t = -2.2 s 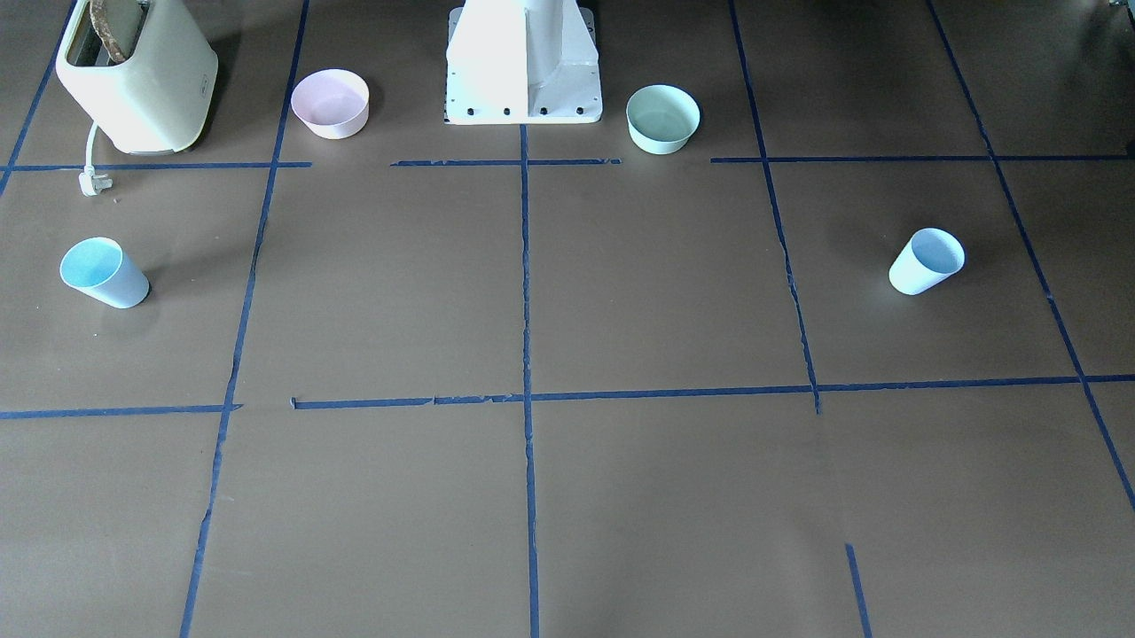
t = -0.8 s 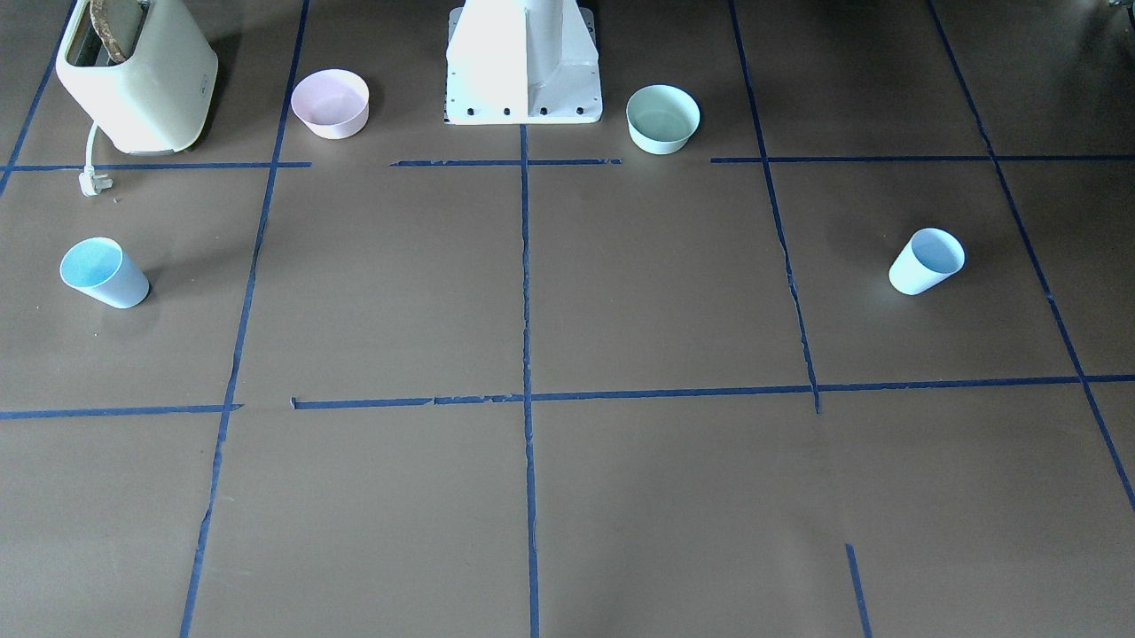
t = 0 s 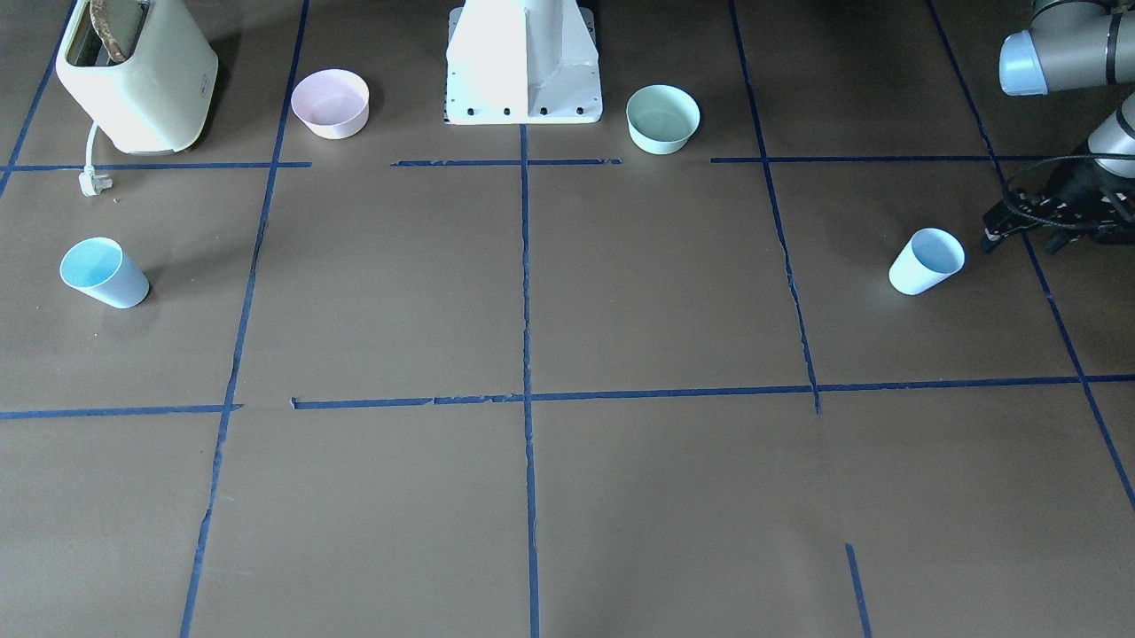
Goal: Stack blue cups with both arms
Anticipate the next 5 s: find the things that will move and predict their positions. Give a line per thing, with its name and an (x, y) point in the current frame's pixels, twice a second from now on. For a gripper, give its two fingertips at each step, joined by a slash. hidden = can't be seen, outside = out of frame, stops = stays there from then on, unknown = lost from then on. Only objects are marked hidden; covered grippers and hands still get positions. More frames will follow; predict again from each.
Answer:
pale blue cup: (926, 260) (926, 260) (926, 260) (901, 262) (852, 266) (751, 271) (612, 276) (524, 280) stops
robot's left gripper: (1042, 252)/(983, 251) (999, 259)/(945, 259) (967, 260)/(923, 260) (929, 264)/(927, 264) (892, 267)/(890, 267) (729, 279)/(726, 279) (564, 286)/(562, 286) (542, 286)/(539, 286) (560, 274)/(511, 276) (639, 244)/(571, 242) (878, 260)/(807, 247)

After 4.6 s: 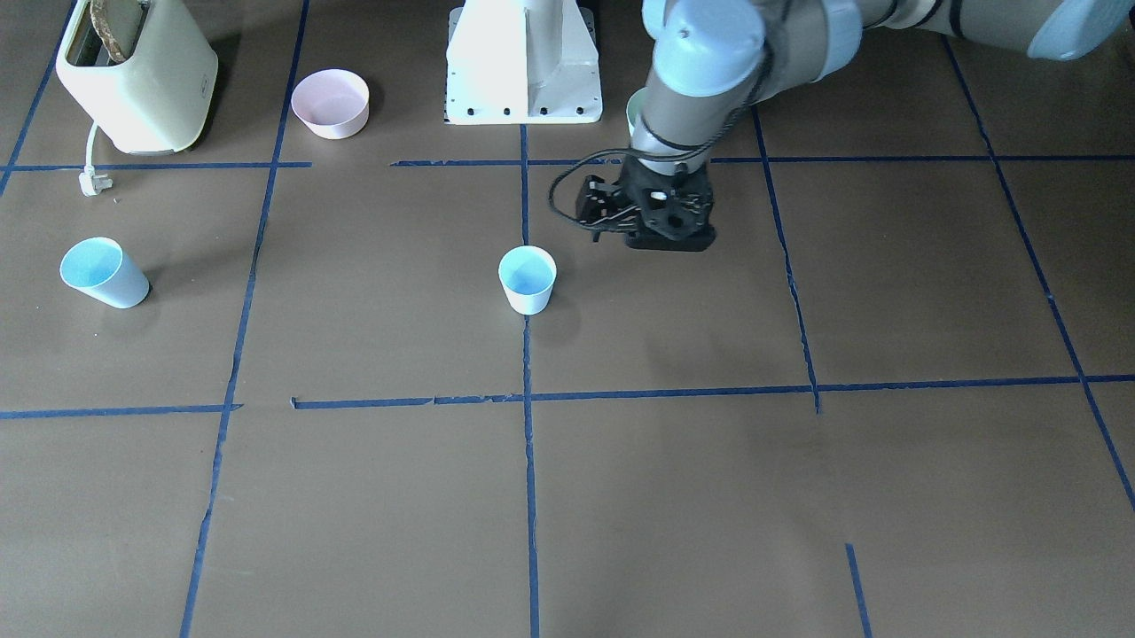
blue cup: (105, 273) (105, 273) (105, 273) (105, 273) (105, 273) (105, 273) (104, 272) (102, 268) (165, 275) (243, 284) (349, 279)
robot's left gripper: (661, 244)/(593, 240) (914, 262)/(843, 248) outside/(1116, 230) outside stops
robot's right gripper: outside outside outside outside (27, 242)/outside (70, 260)/(5, 269) (91, 270)/(27, 279) (109, 280)/(55, 288) (98, 283)/(96, 284) (168, 302)/(165, 302) (345, 295)/(343, 295)

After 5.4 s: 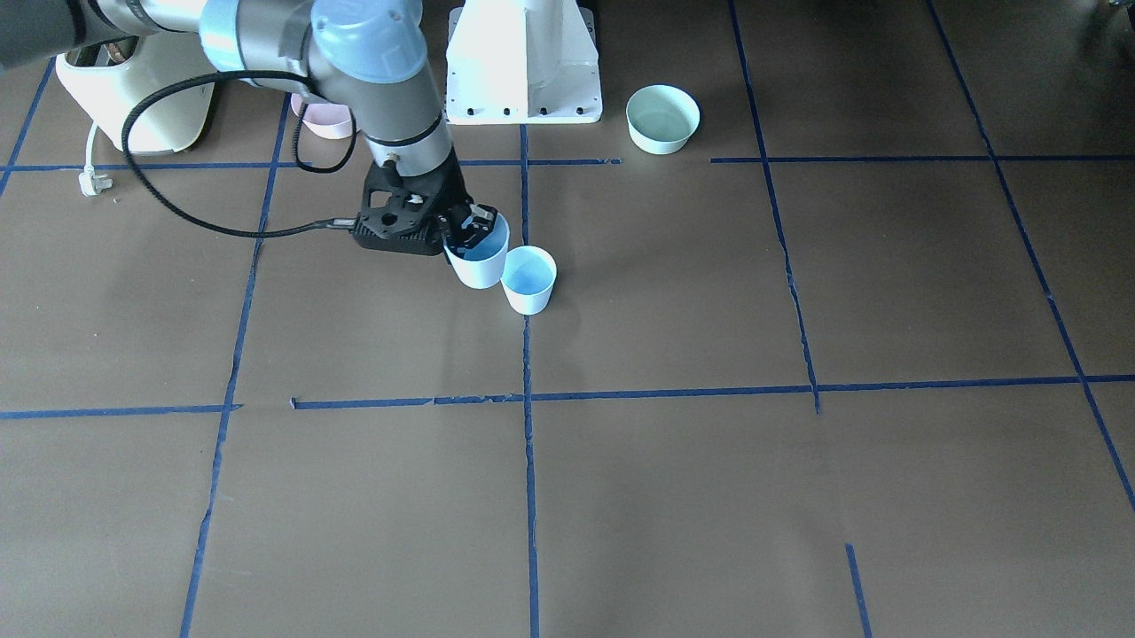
blue cup: (477, 250) (524, 242) (526, 262) (525, 273) stops
robot's right gripper: (457, 264)/(455, 263) (506, 252)/(504, 252) (513, 254)/(504, 253) (526, 259)/(475, 253) (347, 321)/(271, 325) (76, 333)/outside outside outside outside stops

